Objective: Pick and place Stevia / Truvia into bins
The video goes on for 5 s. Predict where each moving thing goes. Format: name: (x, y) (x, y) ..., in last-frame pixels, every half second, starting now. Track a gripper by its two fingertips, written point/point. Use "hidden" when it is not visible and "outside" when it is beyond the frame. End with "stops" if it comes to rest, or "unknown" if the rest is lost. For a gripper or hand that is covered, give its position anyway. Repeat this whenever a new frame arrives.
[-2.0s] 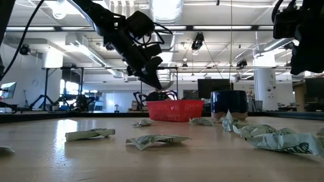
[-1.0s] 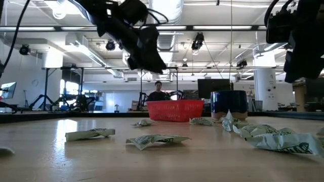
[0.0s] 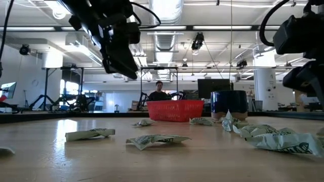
white and green sweetener packet: (321, 132) (321, 132) (320, 129) (309, 116) (260, 74) (204, 48) (187, 63) (177, 90) hidden hidden hidden
robot's left gripper: (134, 77)/(135, 71) (126, 80)/(126, 74) (125, 82)/(125, 75) (124, 82)/(125, 76) (124, 82)/(125, 76) (121, 81)/(121, 74) (121, 81)/(121, 74) (125, 80)/(126, 74) (127, 80)/(129, 74) (141, 95)/(144, 91) (142, 99)/(146, 96)
robot's right gripper: outside outside outside outside (276, 78)/(275, 79) (195, 47)/(195, 47) (188, 65)/(188, 65) (175, 93)/(176, 93) (177, 80)/(179, 81) (220, 63)/(219, 66) (256, 56)/(255, 59)

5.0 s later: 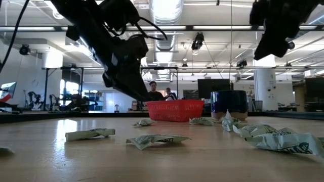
white and green sweetener packet: (144, 123) (144, 123) (145, 122) (146, 122) (162, 98) (168, 86) (165, 89) hidden hidden hidden hidden
robot's left gripper: (142, 99)/(146, 96) (143, 114)/(147, 113) (140, 123)/(143, 123) (141, 125)/(143, 125) (158, 100)/(158, 100) (166, 86)/(166, 86) (163, 89)/(163, 89) (160, 86)/(164, 85) (158, 75)/(162, 74) (155, 81)/(159, 79) (156, 80)/(160, 78)
robot's right gripper: (256, 56)/(255, 59) (258, 56)/(257, 59) (256, 55)/(256, 58) (256, 55)/(255, 58) (255, 55)/(255, 58) (251, 60)/(251, 62) (251, 72)/(251, 74) (274, 69)/(273, 73) outside outside outside

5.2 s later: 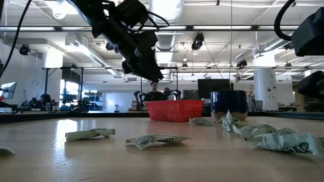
white and green sweetener packet: hidden hidden hidden (301, 66) (235, 48) (198, 53) (187, 73) (175, 79) hidden hidden hidden
robot's left gripper: (156, 80)/(160, 78) (156, 81)/(160, 78) (153, 83)/(157, 81) (151, 85)/(154, 83) (126, 94)/(126, 92) (129, 57)/(130, 53) (116, 53)/(117, 47) (118, 53)/(120, 46) (118, 53)/(119, 46) (111, 53)/(110, 43) (86, 76)/(82, 62)
robot's right gripper: outside outside outside (302, 75)/(302, 75) (229, 48)/(229, 48) (194, 53)/(194, 53) (183, 74)/(183, 74) (171, 79)/(171, 79) (170, 78)/(173, 80) (186, 54)/(184, 61) (222, 48)/(218, 55)

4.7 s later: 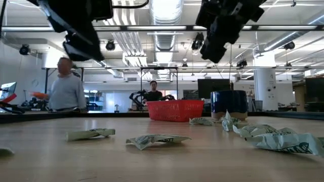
white and green sweetener packet: (90, 134) (90, 134) (90, 134) (92, 133) (95, 132) (117, 109) (150, 80) (163, 73) (164, 78) (165, 87) hidden
robot's left gripper: (103, 57)/(100, 44) (83, 93)/(79, 80) (91, 113)/(89, 108) (93, 130)/(91, 130) (94, 134)/(93, 135) (108, 119)/(108, 119) (152, 76)/(152, 76) (164, 72)/(164, 72) (161, 76)/(162, 76) (162, 86)/(165, 85) (156, 83)/(160, 81)
robot's right gripper: (206, 51)/(203, 58) (227, 43)/(223, 49) (235, 39)/(231, 45) (243, 48)/(238, 54) (242, 49)/(238, 54) (242, 49)/(238, 53) (242, 50)/(239, 54) (240, 53)/(238, 56) (229, 48)/(228, 51) (222, 42)/(221, 46) (277, 59)/(275, 63)

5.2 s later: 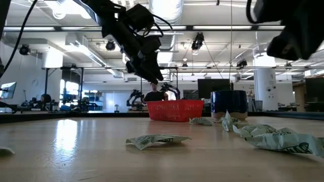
white and green sweetener packet: hidden hidden hidden hidden hidden hidden (227, 44) (196, 58) (188, 73) hidden hidden
robot's left gripper: (155, 82)/(160, 79) (155, 83)/(159, 81) (151, 87)/(156, 85) (151, 87)/(156, 85) (152, 87)/(156, 85) (150, 88)/(155, 86) (146, 64)/(150, 60) (123, 55)/(126, 47) (104, 66)/(106, 56) (102, 68)/(104, 56) (83, 52)/(79, 31)
robot's right gripper: (308, 53)/(304, 58) outside outside outside outside (313, 76)/(313, 76) (234, 45)/(234, 45) (194, 58)/(194, 58) (183, 76)/(183, 76) (176, 82)/(177, 83) (183, 60)/(184, 64)

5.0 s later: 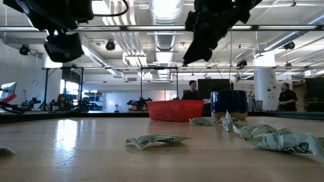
white and green sweetener packet: (4, 150) (4, 150) (4, 150) (4, 150) (2, 151) (58, 92) (131, 52) (160, 69) (170, 84) hidden hidden
robot's left gripper: (83, 52)/(79, 31) (21, 50)/outside (2, 110)/outside outside outside (61, 83)/(61, 83) (136, 47)/(136, 47) (160, 67)/(160, 67) (166, 89)/(166, 89) (172, 80)/(174, 81) (168, 82)/(171, 84)
robot's right gripper: (183, 60)/(184, 64) (207, 59)/(206, 63) (213, 51)/(212, 54) (222, 50)/(220, 53) (229, 51)/(226, 54) (234, 54)/(231, 57) (237, 52)/(234, 55) (249, 46)/(247, 50) (267, 44)/(265, 48) outside outside

